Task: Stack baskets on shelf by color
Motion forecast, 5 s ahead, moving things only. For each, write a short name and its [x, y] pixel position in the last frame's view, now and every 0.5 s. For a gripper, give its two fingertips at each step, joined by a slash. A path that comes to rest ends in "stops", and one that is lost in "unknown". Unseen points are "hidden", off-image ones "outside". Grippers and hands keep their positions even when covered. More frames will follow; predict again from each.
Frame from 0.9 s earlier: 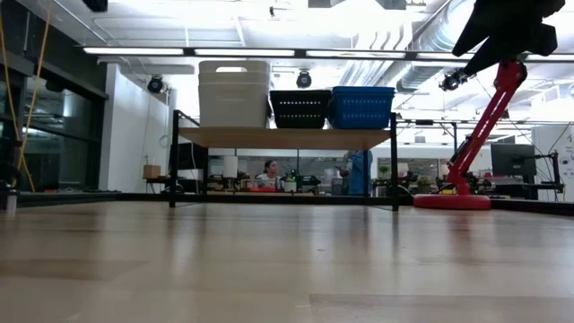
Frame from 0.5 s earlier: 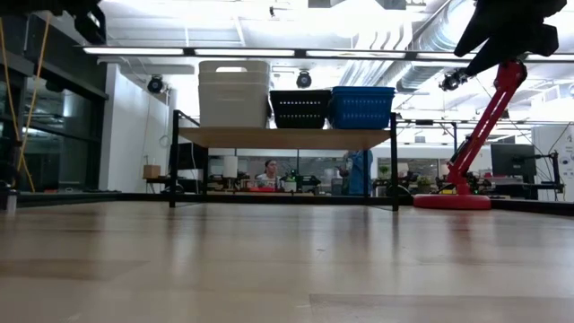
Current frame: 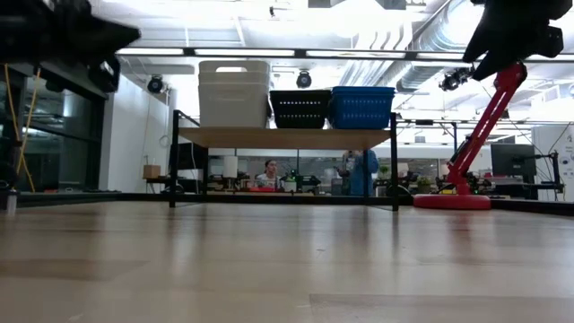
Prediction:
robot's left gripper: [139, 31]/[139, 31] [144, 69]/[144, 69] stops
robot's right gripper: [463, 64]/[473, 79] [477, 74]/[490, 87] [510, 104]/[510, 105] [459, 95]/[459, 95] [451, 69]/[451, 69] [450, 86]/[450, 86] stops

